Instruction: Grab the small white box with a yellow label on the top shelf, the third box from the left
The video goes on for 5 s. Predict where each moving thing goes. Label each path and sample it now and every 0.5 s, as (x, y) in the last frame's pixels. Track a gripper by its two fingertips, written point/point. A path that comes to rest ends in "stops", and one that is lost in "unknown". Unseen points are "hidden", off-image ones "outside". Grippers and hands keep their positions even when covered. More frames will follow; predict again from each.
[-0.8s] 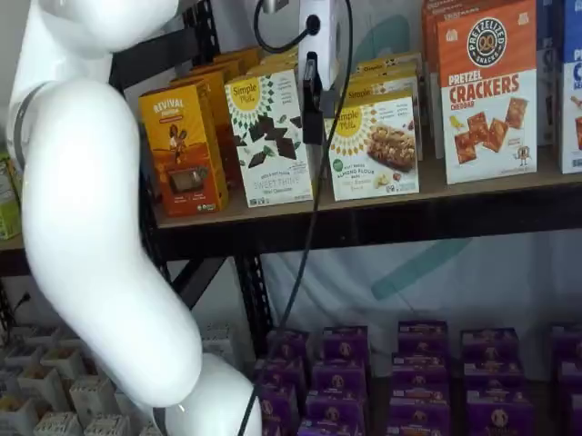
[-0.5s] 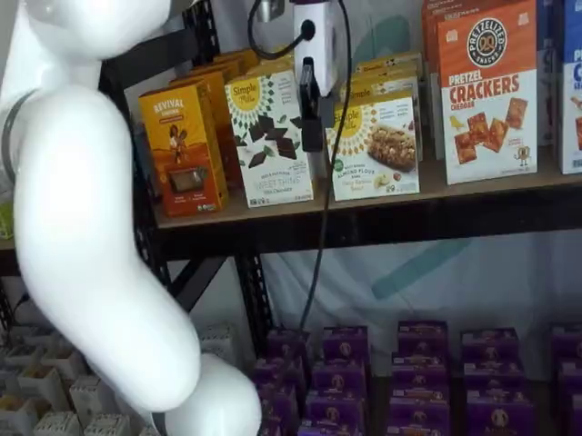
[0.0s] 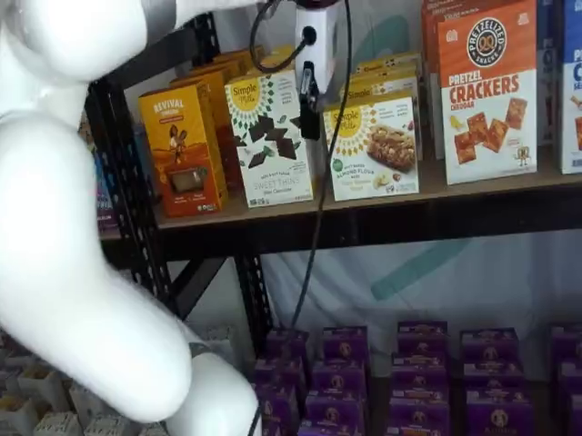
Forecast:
white and yellow almond flour bars box: (371, 146) (371, 146) (371, 146) (371, 146) (371, 146) (371, 146) (371, 146) (369, 147) (366, 149) (354, 148) (337, 163)
gripper: (312, 136)/(325, 97) (344, 135)/(352, 93) (354, 144)/(360, 108) (361, 143)/(367, 117) (359, 144)/(365, 123) (360, 147)/(365, 129) (361, 144)/(364, 131) (360, 144)/(363, 132) (355, 142)/(358, 132) (344, 139)/(347, 130) (323, 152)/(328, 142)

